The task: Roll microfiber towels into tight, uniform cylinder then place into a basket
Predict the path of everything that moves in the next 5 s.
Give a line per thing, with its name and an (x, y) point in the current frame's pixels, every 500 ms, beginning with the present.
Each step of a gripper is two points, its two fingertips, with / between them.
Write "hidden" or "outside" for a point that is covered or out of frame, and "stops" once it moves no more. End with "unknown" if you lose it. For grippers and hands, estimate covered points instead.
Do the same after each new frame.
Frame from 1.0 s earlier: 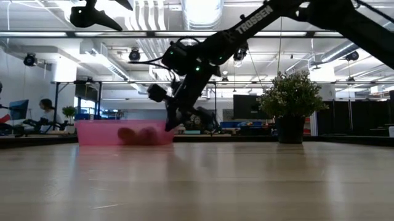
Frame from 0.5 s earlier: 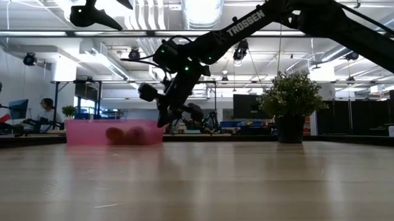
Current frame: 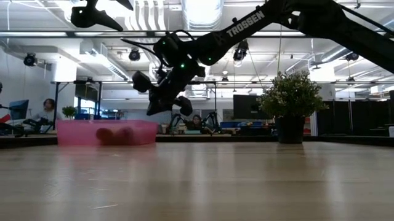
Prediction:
robot's left gripper: (123, 31)/(133, 14) (122, 30)/(132, 12) (126, 24)/(135, 5) (105, 22)/(113, 3) (94, 7)/(94, 5) (78, 34)/(78, 34) (75, 28)/(75, 28) (101, 38)/(101, 38) (103, 70)/(103, 70) (104, 79)/(104, 79) (104, 85)/(104, 85)
robot's right gripper: (148, 110)/(148, 110) (139, 98)/(139, 98) (131, 123)/(131, 123) (135, 109)/(135, 109) (159, 47)/(159, 47) (208, 31)/(208, 31) (261, 59)/(261, 59) (276, 74)/(276, 74) (266, 49)/(266, 50) (261, 27)/(261, 27) outside

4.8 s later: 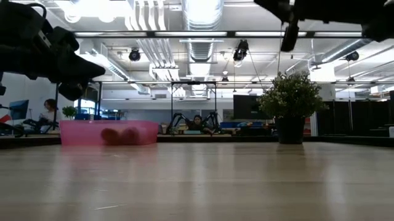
robot's right gripper: (255, 3)/(255, 3) (271, 14)/(271, 14) (308, 55)/(308, 56) (306, 61)/(306, 61) stops

